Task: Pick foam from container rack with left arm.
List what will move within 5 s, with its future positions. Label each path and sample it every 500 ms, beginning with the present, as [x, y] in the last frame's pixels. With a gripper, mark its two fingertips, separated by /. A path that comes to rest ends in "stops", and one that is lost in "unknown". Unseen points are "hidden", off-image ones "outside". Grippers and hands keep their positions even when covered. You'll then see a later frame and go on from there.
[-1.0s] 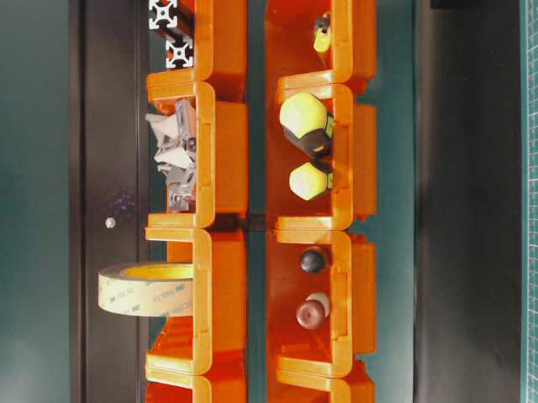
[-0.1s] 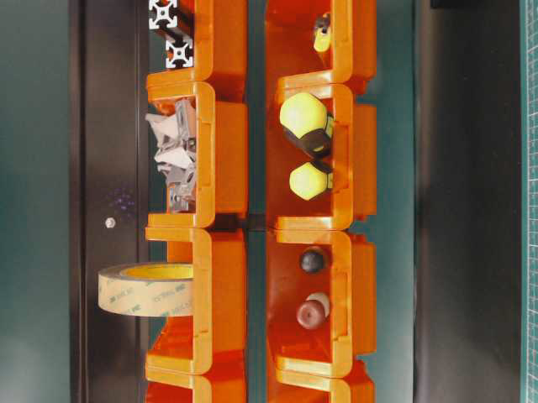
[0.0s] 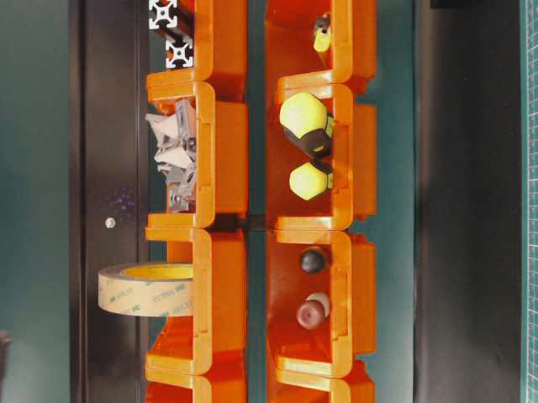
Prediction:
roll of 3M foam tape: [160, 290] [160, 290] [160, 290] [160, 290] [154, 290] [159, 289] [189, 285] [219, 281] [345, 285] [455, 270] [509, 237]
black left gripper: [0, 319]/[7, 337] [3, 319]/[57, 344] [29, 296]/[101, 337] [76, 264]/[143, 311] [91, 248]/[137, 287] [104, 254]/[129, 269] [134, 261]/[161, 267] [163, 268]/[193, 265] [326, 271]/[333, 269] [425, 267]/[402, 278] [416, 257]/[370, 286]

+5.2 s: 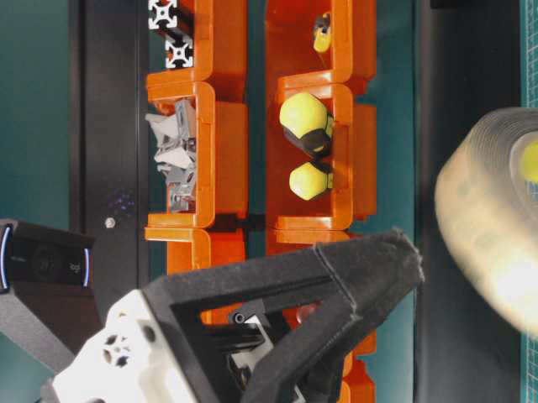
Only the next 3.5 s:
black left gripper: [412, 254]/[357, 290] [240, 284]/[226, 307] [139, 302]/[149, 317] outside outside outside outside outside

